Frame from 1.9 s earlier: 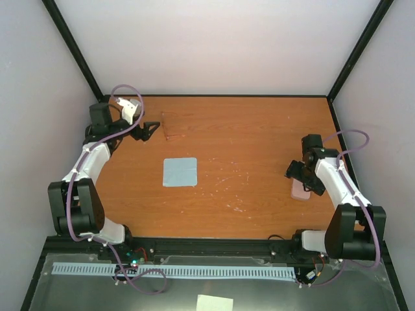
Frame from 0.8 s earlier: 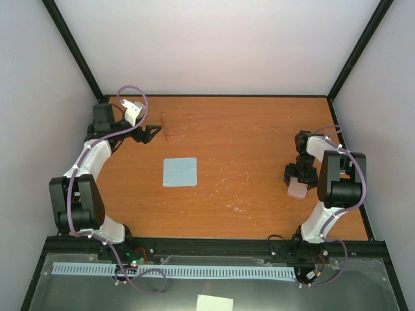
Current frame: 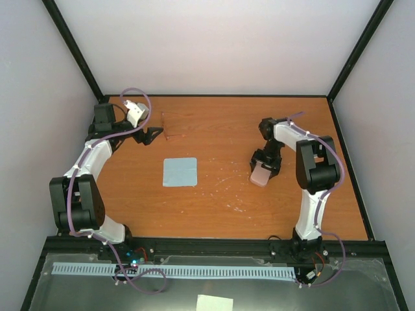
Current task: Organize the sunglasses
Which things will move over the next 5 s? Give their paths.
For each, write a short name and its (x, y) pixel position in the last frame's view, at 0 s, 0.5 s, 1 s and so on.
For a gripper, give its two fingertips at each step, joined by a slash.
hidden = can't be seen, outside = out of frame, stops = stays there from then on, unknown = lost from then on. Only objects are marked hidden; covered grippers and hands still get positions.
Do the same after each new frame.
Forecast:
pink glasses case: (264, 168) (258, 167) (257, 164) (257, 164) (257, 164) (246, 158) (246, 157) (246, 157) (246, 157) (247, 155) (249, 139)
robot's left gripper: (149, 116)/(163, 130) (150, 115)/(163, 130) (179, 112)/(188, 130) (207, 135)/(212, 149) (208, 134)/(213, 148) (205, 137)/(211, 153) (223, 143)/(228, 159) (233, 148)/(238, 165) (232, 150)/(237, 166) (233, 155)/(237, 167) (242, 155)/(246, 166)
robot's right gripper: (252, 172)/(268, 178) (243, 172)/(263, 179) (255, 154)/(276, 165) (269, 162)/(282, 169) (266, 178)/(275, 182) (240, 170)/(250, 173) (272, 142)/(286, 151) (278, 146)/(291, 156) (279, 147)/(291, 157) (277, 150)/(290, 159) (275, 140)/(288, 147)

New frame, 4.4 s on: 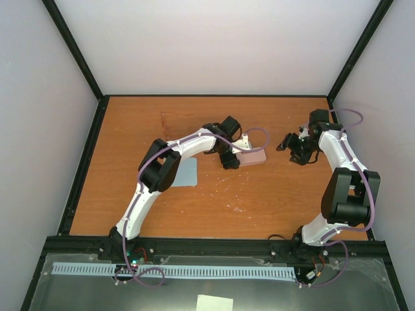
pink glasses case: (246, 157) (249, 142) (251, 126) (252, 115) (253, 113) (255, 112) (258, 114) (261, 115) (261, 119) (261, 122) (260, 125)
robot's left gripper: (232, 153)/(237, 168) (238, 157)/(242, 169) (243, 125)/(240, 129) (244, 131)/(240, 131) (245, 128)/(241, 129) (249, 128)/(244, 129) (252, 130)/(247, 130) (251, 129)/(246, 129) (248, 127)/(241, 128) (251, 123)/(247, 131) (251, 124)/(249, 135)
robot's right gripper: (278, 149)/(290, 159) (276, 145)/(288, 153) (275, 119)/(285, 122) (266, 117)/(278, 118) (256, 119)/(268, 120) (253, 118)/(262, 115) (253, 118)/(261, 115) (255, 118)/(262, 116) (256, 122)/(263, 121) (256, 124)/(264, 123) (255, 126)/(263, 126)

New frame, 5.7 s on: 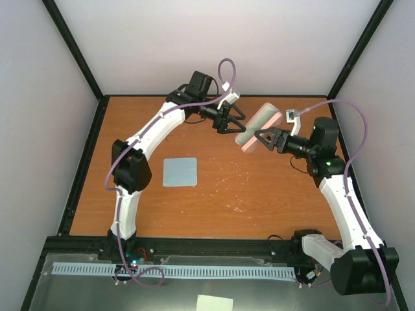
pink glasses case: (259, 128) (259, 126) (261, 124) (262, 123) (263, 121) (263, 120) (264, 119) (263, 120) (245, 122) (238, 138) (239, 141)
robot's left gripper: (244, 118)/(244, 129) (240, 112)/(242, 125) (234, 105)/(239, 119) (234, 114)/(233, 117) (240, 117)/(238, 122) (243, 118)/(243, 124) (244, 122)/(244, 123) (242, 117)/(242, 118) (224, 113)/(225, 116) (221, 125)/(221, 127) (224, 132)/(225, 134)
robot's right gripper: (256, 132)/(264, 133) (256, 133)/(264, 134) (256, 132)/(264, 132) (257, 131)/(265, 132) (257, 129)/(265, 129) (256, 129)/(264, 130) (257, 128)/(265, 128) (256, 130)/(268, 132) (276, 140)/(296, 148) (277, 143)/(298, 152) (274, 145)/(294, 153)

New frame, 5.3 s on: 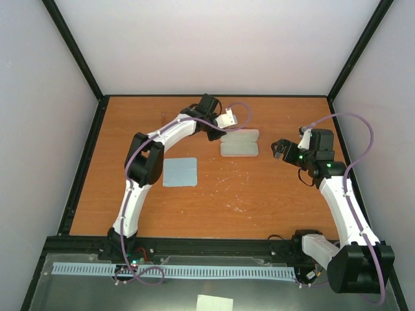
robot's left gripper: (225, 131)/(225, 134) (220, 131)/(225, 143) (188, 109)/(191, 112) (162, 142)/(165, 144) (160, 147)/(163, 149) (160, 146)/(162, 148) (159, 147)/(162, 149) (159, 148)/(161, 150) (158, 150)/(161, 152) (158, 150)/(161, 152) (159, 154)/(162, 156)
robot's right gripper: (273, 145)/(293, 153) (272, 146)/(293, 153) (232, 146)/(241, 144) (193, 162)/(201, 159) (196, 162)/(203, 159) (195, 159)/(201, 157) (195, 160)/(201, 158) (193, 160)/(198, 159) (195, 160)/(195, 160) stops

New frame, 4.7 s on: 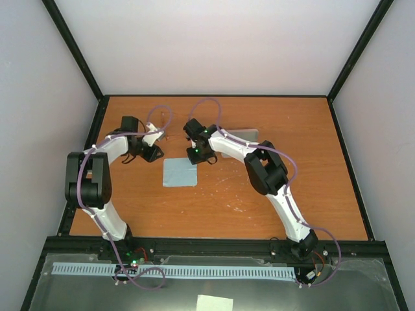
robot's left gripper: (158, 152)/(162, 155) (158, 154)/(163, 157) (161, 160)/(166, 164) (164, 161)/(168, 164) (166, 162)/(166, 162) (166, 162)/(166, 162) (166, 162)/(166, 162) (166, 162)/(166, 162) (166, 161)/(166, 161) (165, 161)/(165, 161) (166, 168)/(166, 168)
robot's right gripper: (196, 161)/(196, 161) (194, 160)/(197, 159) (194, 155)/(198, 154) (195, 156)/(199, 154) (193, 158)/(201, 155) (192, 163)/(198, 161) (193, 161)/(195, 160) (194, 161)/(195, 161) (194, 160)/(195, 160) (194, 163)/(194, 163) (192, 169)/(192, 169)

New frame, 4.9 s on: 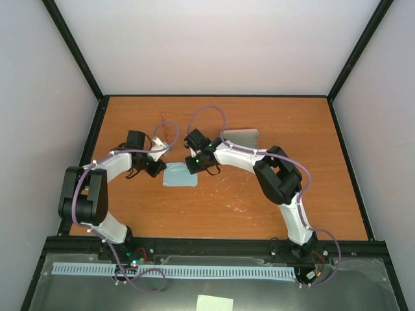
robot's left gripper: (166, 167)/(166, 167) (165, 174)/(165, 175) (164, 176)/(165, 177) (163, 170)/(166, 171) (160, 162)/(163, 164) (160, 162)/(163, 163) (160, 163)/(162, 164) (161, 173)/(163, 175) (163, 173)/(165, 175) (165, 174)/(165, 174) (169, 172)/(169, 172)
robot's right gripper: (192, 168)/(192, 168) (194, 176)/(194, 176) (192, 179)/(193, 178) (194, 170)/(200, 168) (193, 173)/(200, 171) (194, 174)/(200, 172) (196, 174)/(196, 174) (196, 174)/(196, 174) (196, 174)/(196, 174) (196, 174)/(196, 174) (201, 171)/(202, 171)

